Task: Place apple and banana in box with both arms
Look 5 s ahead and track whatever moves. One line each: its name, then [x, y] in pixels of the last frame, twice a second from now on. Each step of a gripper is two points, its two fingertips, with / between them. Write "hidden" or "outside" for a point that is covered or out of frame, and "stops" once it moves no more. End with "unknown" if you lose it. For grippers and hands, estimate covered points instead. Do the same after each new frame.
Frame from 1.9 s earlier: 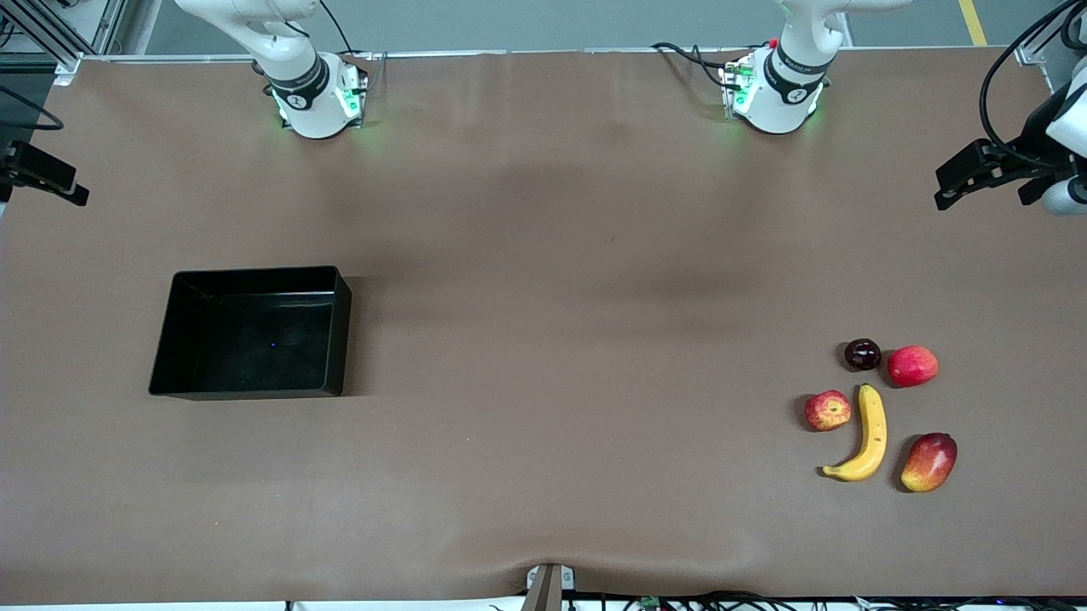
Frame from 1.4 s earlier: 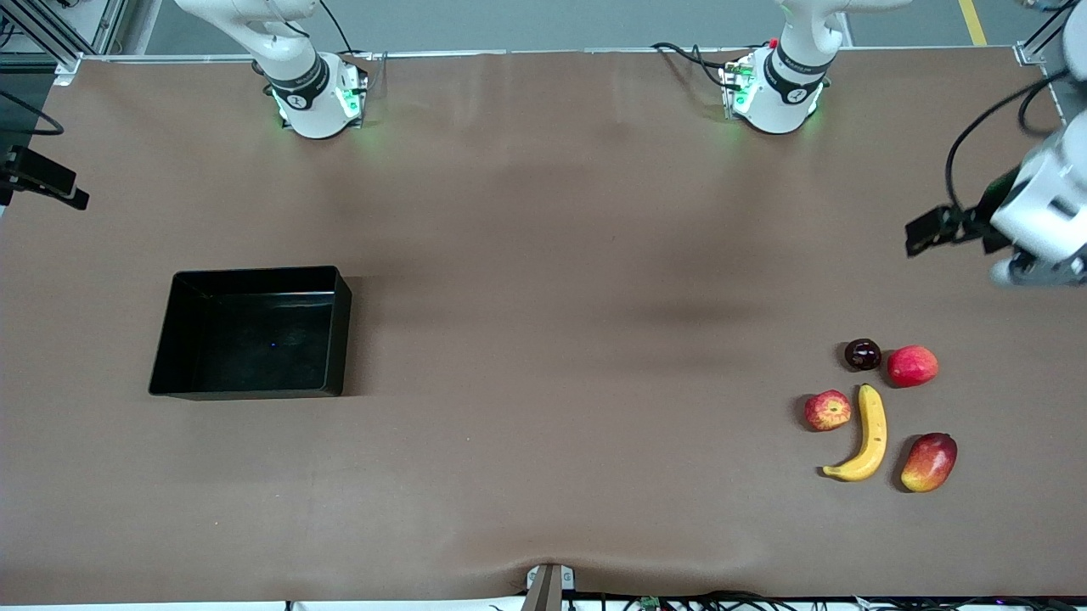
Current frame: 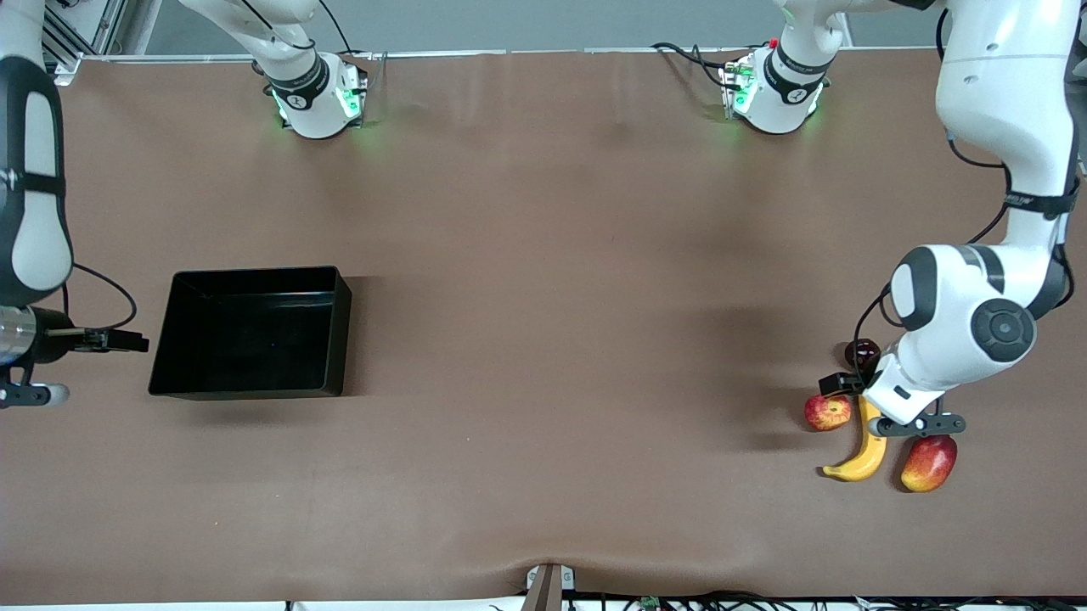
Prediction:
black box: [251, 333] [251, 333] [251, 333] [258, 330] [270, 328] [345, 339] [451, 347] [544, 352] [559, 354] [566, 348] [566, 348]
red-yellow apple: [827, 411] [827, 411] [827, 411] [827, 412] [828, 414] [844, 422] [852, 408] [851, 405] [849, 398] [808, 383] [733, 363]
robot's left gripper: [827, 394]/[876, 391] [815, 404]/[863, 400] [809, 413]/[855, 408] [806, 411]/[850, 406] [811, 414]/[843, 411] [828, 422]/[861, 417] [837, 406]/[872, 401] [833, 403]/[868, 397] [836, 399]/[872, 393] [789, 385]/[824, 378] [707, 362]/[742, 352]
robot's right gripper: [89, 345]/[142, 346] [127, 347]/[172, 344] [152, 338]/[181, 334] [170, 335]/[173, 334] [182, 334]/[184, 333] [262, 343]/[264, 343] [361, 349]/[364, 349] [466, 345]/[468, 345] [473, 344]/[476, 345] [473, 344]/[492, 344] [402, 351]/[453, 350]

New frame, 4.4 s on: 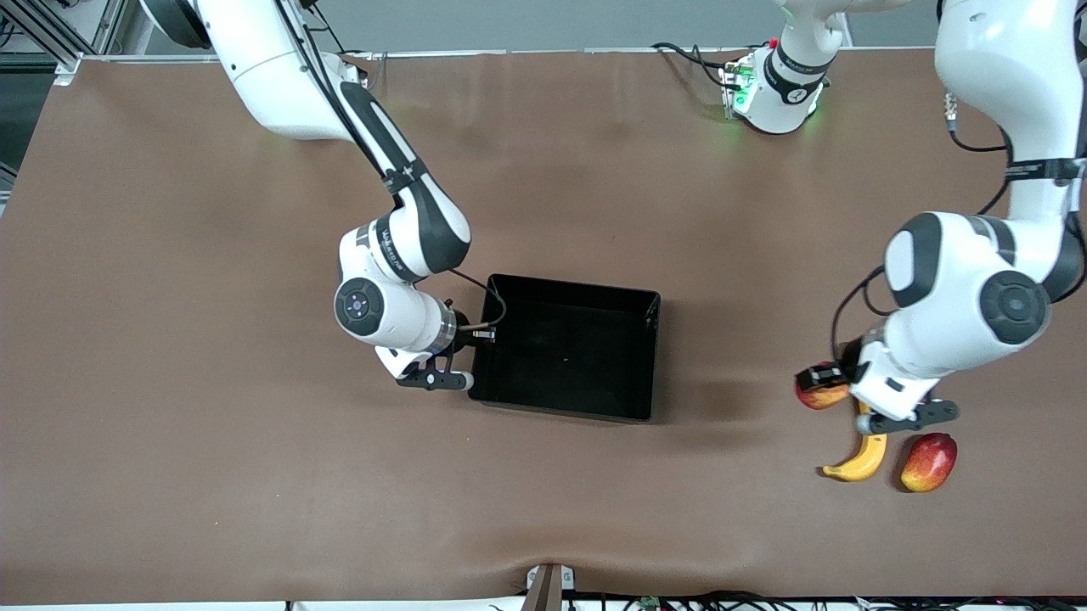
red-yellow apple: [822, 387] [743, 366] [682, 350] [639, 339] hidden hidden hidden hidden [594, 326] stops
robot's left gripper: [803, 388]/[838, 381] [723, 367]/[757, 357] [644, 336]/[678, 326] [611, 338]/[644, 329] [596, 339]/[627, 331] [594, 339]/[624, 332] [579, 330]/[609, 324] [573, 336]/[616, 327] [620, 348]/[671, 338] [737, 383]/[792, 376] [814, 402]/[868, 402]
robot's right gripper: [476, 341]/[489, 341] [424, 351]/[472, 349] [294, 340]/[351, 337] [168, 303]/[234, 300] [57, 229]/[131, 230] [17, 205]/[92, 210] [1, 201]/[77, 203] [6, 195]/[82, 196] stops

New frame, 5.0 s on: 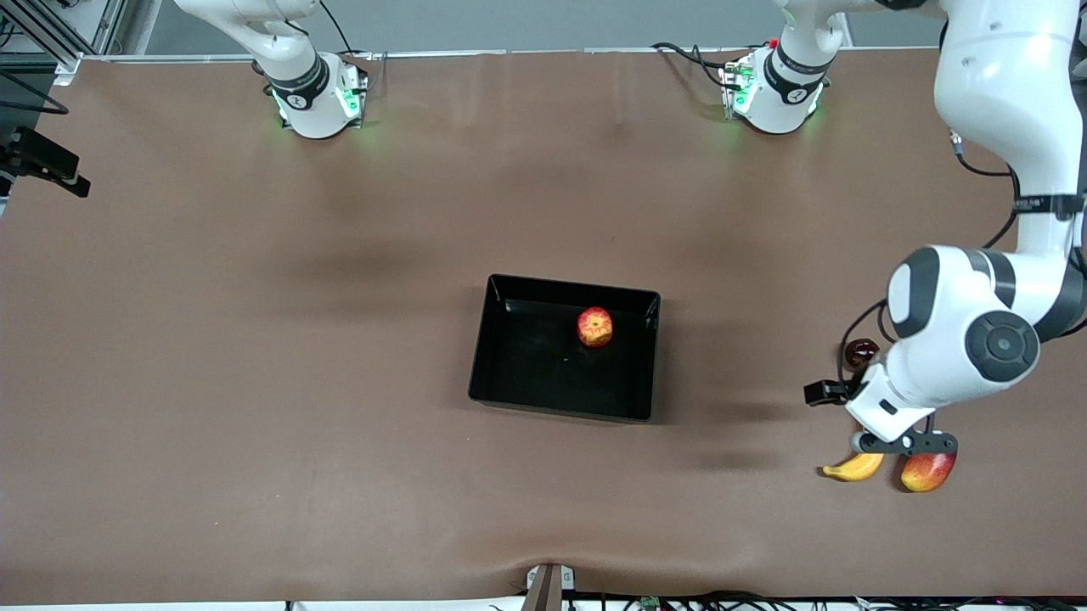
yellow banana: [864, 436] [864, 436] [864, 436] [864, 436] [863, 439] [841, 432] [773, 412] [663, 376] [573, 338] [553, 335] [538, 338]
robot's left gripper: [813, 401]/[866, 401] [847, 423]/[899, 431] [838, 427]/[888, 438] [854, 428]/[902, 439] [864, 438]/[882, 443] [844, 437]/[863, 442] [777, 413]/[796, 417] [657, 377]/[676, 377] [570, 329]/[589, 328] [552, 329]/[570, 328] [541, 339]/[557, 338]

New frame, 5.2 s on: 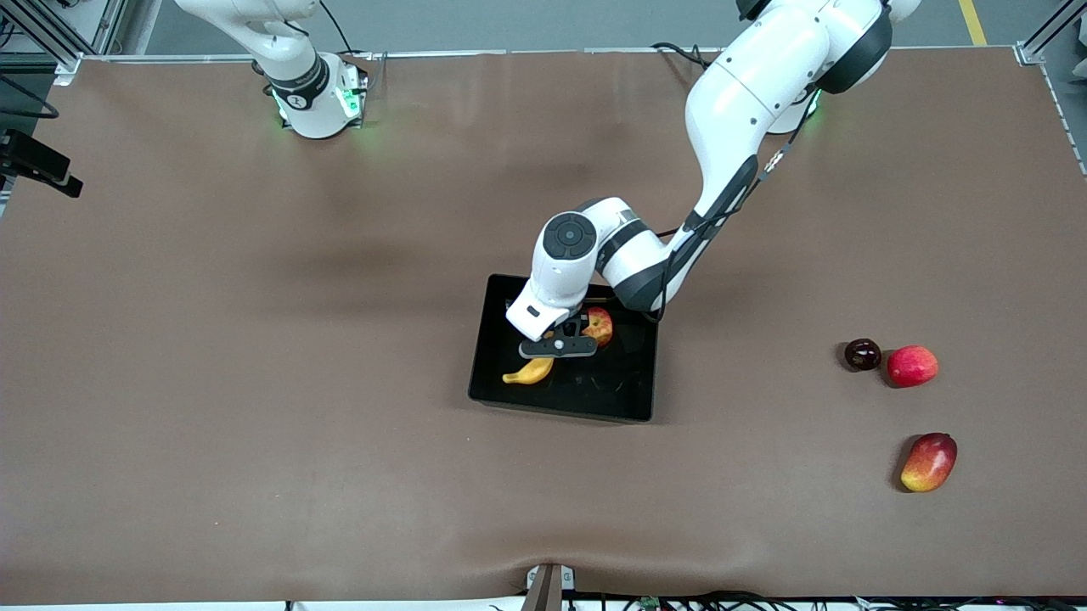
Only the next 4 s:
robot's left gripper: [536, 339]/[553, 339] [536, 341]/[552, 340] [529, 357]/[569, 354] [598, 386]/[649, 373] [733, 388]/[794, 375] [831, 354]/[902, 346] [868, 297]/[937, 285] [877, 258]/[949, 248] [894, 235]/[971, 233]

